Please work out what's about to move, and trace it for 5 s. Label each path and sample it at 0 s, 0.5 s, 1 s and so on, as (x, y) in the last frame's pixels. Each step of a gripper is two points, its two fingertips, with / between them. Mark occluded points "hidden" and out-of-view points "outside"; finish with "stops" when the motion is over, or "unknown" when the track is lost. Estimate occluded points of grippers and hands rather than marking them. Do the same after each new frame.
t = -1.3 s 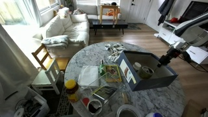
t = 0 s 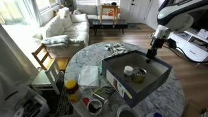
dark blue open shoebox: (136, 77) (130, 82) (124, 87) (119, 91) (117, 92) (116, 92) (118, 93) (119, 96) (119, 96) (117, 95) (116, 94)
white pill bottle: (128, 74) (123, 80) (116, 85) (112, 89) (110, 91) (109, 91) (111, 92) (112, 96) (112, 96) (110, 94) (108, 93)
green open tin can: (139, 75) (134, 80) (129, 85) (125, 88) (122, 89) (122, 89) (123, 90) (125, 93) (125, 93) (123, 92) (121, 91)
gripper: (148, 64)/(148, 64) (143, 66)/(143, 66) (138, 69)/(138, 69) (134, 72)/(133, 72) (130, 73)/(130, 73) (131, 72)/(131, 73) (132, 72)/(132, 73) (133, 74)/(133, 74) (133, 74)/(133, 74) (133, 74)/(132, 74) (132, 73)/(132, 73)

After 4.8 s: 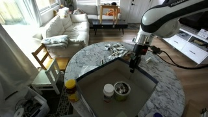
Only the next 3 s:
gripper: (132, 73)/(132, 73) (132, 73)/(131, 73) (132, 73)/(130, 73) (132, 69)/(128, 70) (135, 62)/(130, 63) (144, 51)/(146, 51) (144, 46)/(153, 49)

